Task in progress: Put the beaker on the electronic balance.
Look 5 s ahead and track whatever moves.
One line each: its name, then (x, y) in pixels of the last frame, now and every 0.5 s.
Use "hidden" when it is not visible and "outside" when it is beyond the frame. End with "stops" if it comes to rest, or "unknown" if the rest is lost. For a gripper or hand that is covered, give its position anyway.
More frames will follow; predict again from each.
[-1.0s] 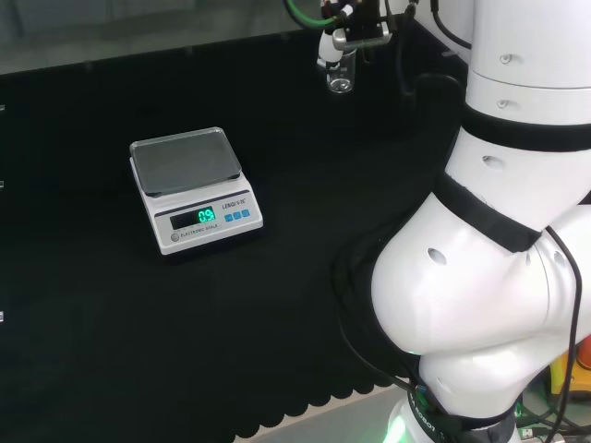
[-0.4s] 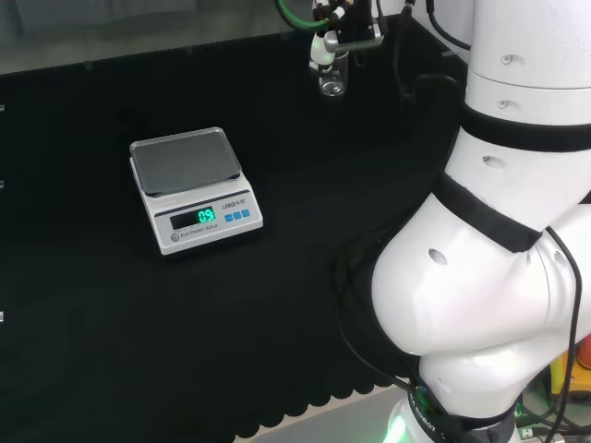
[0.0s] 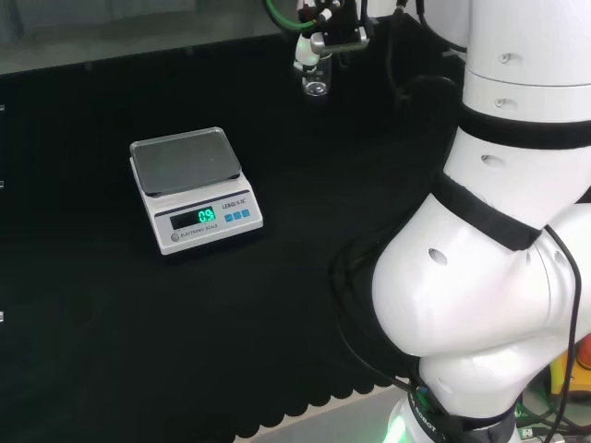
clear glass beaker: (317, 72) (282, 74) (246, 93) (226, 108) (209, 121) (201, 127) (190, 134) (186, 140) stops
robot's hand: (310, 64) (274, 66) (239, 86) (212, 105) (203, 115) (196, 121) (183, 127) (179, 134) (178, 141) stops

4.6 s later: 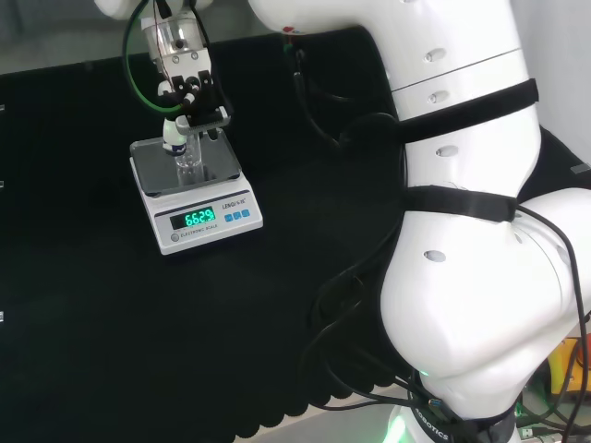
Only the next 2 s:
robot's hand: (178, 142) (174, 145) (160, 142) (159, 113) (183, 87)

